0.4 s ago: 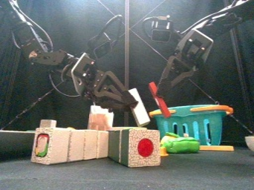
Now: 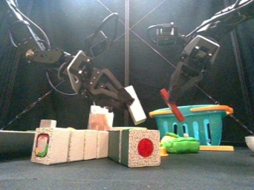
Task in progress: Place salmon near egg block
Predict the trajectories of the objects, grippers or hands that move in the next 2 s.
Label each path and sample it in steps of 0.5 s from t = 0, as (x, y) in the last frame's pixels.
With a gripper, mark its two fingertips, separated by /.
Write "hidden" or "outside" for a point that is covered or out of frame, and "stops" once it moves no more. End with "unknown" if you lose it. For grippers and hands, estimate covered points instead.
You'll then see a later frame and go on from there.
red salmon slice: (173, 105) (204, 124) (215, 137) (220, 146) (217, 148)
white rice block: (135, 105) (116, 93) (104, 84) (97, 79) (96, 80)
robot's left gripper: (131, 100)/(132, 93) (115, 91)/(113, 82) (101, 80)/(98, 70) (96, 80)/(92, 69) (95, 81)/(92, 70)
robot's right gripper: (170, 94)/(168, 97) (197, 115)/(196, 115) (210, 136)/(209, 133) (209, 140)/(208, 137) (208, 140)/(207, 136)

